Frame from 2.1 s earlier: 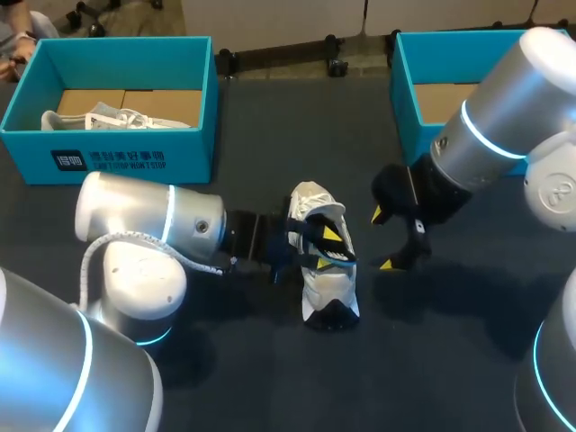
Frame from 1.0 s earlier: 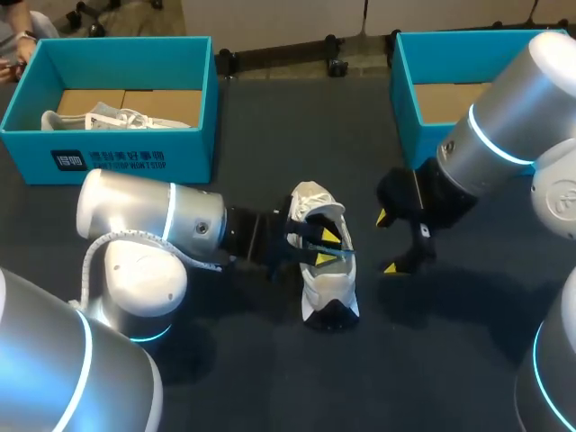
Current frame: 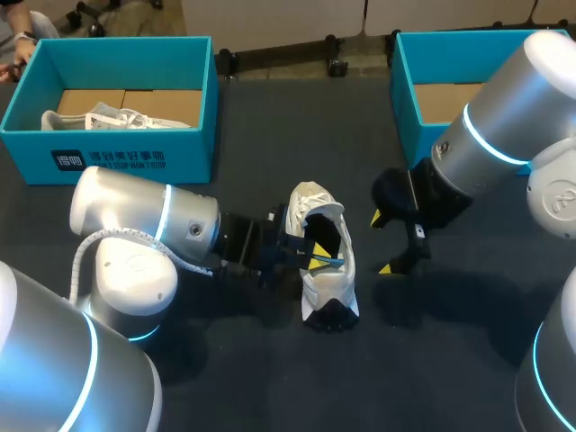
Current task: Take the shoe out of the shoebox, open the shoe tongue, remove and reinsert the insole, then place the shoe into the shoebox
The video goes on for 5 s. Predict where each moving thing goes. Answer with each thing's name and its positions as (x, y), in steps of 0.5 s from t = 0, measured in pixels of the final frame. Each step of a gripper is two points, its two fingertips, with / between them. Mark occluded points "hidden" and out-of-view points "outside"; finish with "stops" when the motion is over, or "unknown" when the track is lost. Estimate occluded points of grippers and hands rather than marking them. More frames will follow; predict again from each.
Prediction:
robot's left gripper: (328, 258)/(327, 261) (333, 230)/(324, 263) (324, 226)/(318, 249) (327, 250)/(327, 251) (334, 251)/(331, 261) (326, 226)/(312, 268) (303, 234)/(291, 256) (285, 240)/(284, 241) (282, 230)/(282, 230) stops
robot's right gripper: (385, 272)/(377, 229) (377, 271)/(370, 228) (376, 270)/(369, 226) (380, 271)/(374, 227) (381, 272)/(375, 228) (381, 272)/(375, 228) (383, 271)/(377, 226) (391, 267)/(384, 222) (409, 244)/(402, 198) (429, 227)/(424, 179) (443, 216)/(440, 166)

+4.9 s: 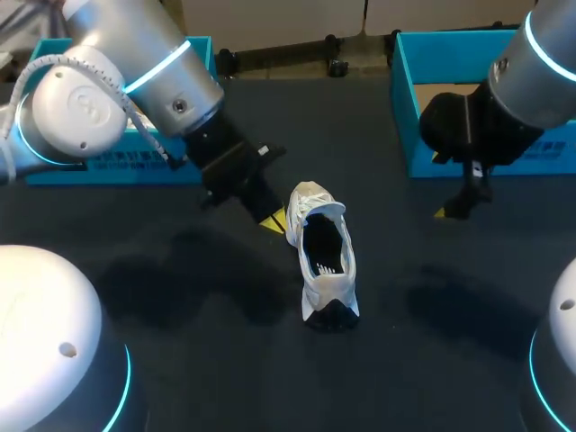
robot's left gripper: (284, 229)/(283, 229) (284, 228)/(283, 229) (286, 232)/(285, 233) (308, 228)/(307, 228) (326, 237)/(325, 237) (328, 248)/(327, 249) (317, 263)/(316, 263) (321, 275)/(320, 275) (327, 269)/(326, 269) (319, 280)/(318, 280) (325, 284)/(324, 284)
robot's right gripper: (442, 216)/(439, 166) (444, 217)/(441, 167) (464, 216)/(459, 166) (494, 203)/(485, 155) stops

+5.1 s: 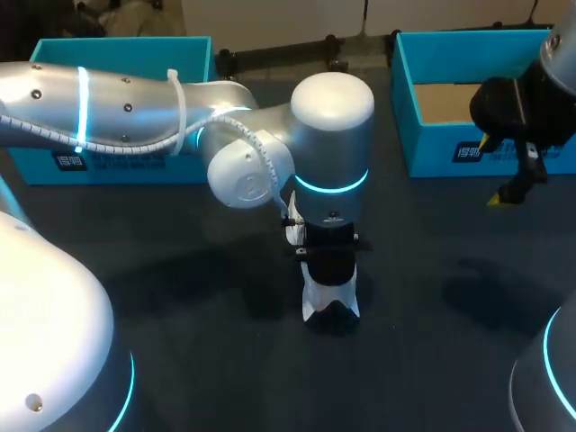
robot's left gripper: (325, 283)/(324, 283) (331, 269)/(330, 269) (333, 285)/(332, 285) (331, 286)/(330, 286) (327, 259)/(326, 259) (333, 243)/(315, 245) (345, 240)/(298, 247) (342, 226)/(295, 234) (348, 201)/(301, 208) (333, 201)/(313, 204) (326, 233)/(309, 235)

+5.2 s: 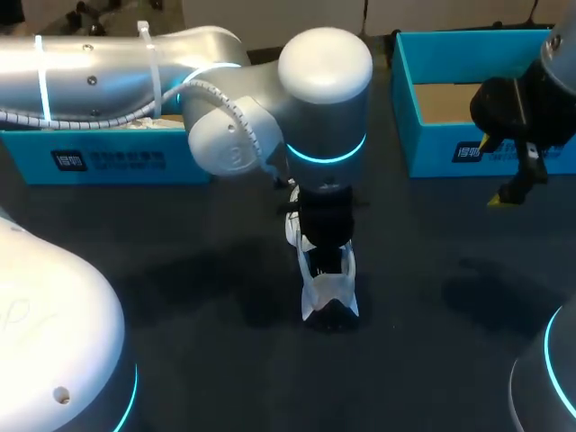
robot's left gripper: (331, 232)/(313, 234) (331, 234)/(312, 237) (337, 217)/(299, 232) (317, 207)/(273, 231) (315, 201)/(278, 234) (306, 209)/(291, 254) (307, 237)/(315, 287) (322, 262)/(329, 311) (328, 274)/(335, 320) (332, 291)/(336, 324) (331, 306)/(333, 318)

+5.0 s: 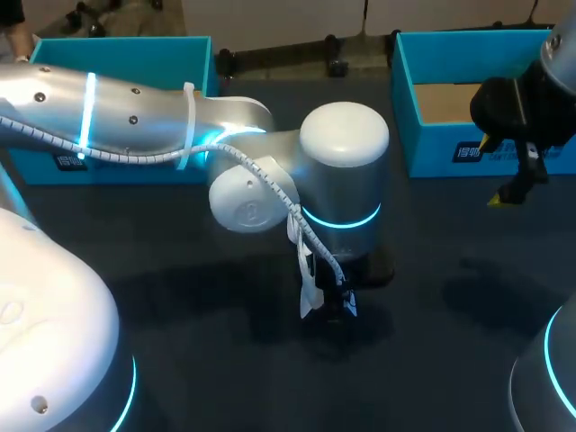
white sneaker: (324, 253) (316, 225) (310, 185) (306, 155) (279, 132) (222, 105) (151, 82) (89, 60) (68, 45) (67, 35) (61, 20)
robot's left gripper: (331, 306)/(333, 318) (325, 287)/(326, 297) (322, 244)/(324, 253) (319, 217)/(320, 227) (279, 199)/(279, 208) (218, 160)/(216, 168) (141, 125)/(140, 132) (81, 105)/(80, 111) (47, 87)/(45, 93) (48, 76)/(45, 82) (49, 52)/(47, 58)

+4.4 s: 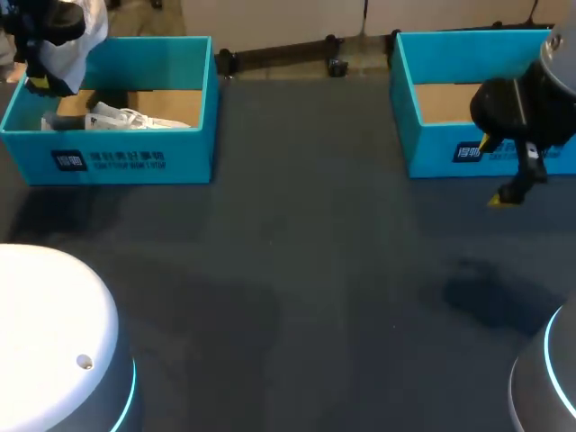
white sneaker: (68, 38) (61, 22) (63, 18) (70, 20) (80, 26) (85, 36) (90, 46) (93, 53) (98, 58) (103, 65) (106, 73)
robot's left gripper: (46, 79)/(43, 85) (48, 57)/(46, 62) (51, 49)/(49, 55) (44, 46)/(40, 51) (24, 44)/(16, 47) (18, 34)/(8, 35) (17, 35)/(8, 33) (22, 42)/(13, 40) (29, 50)/(21, 49) (39, 66)/(31, 65) (43, 82)/(35, 80)

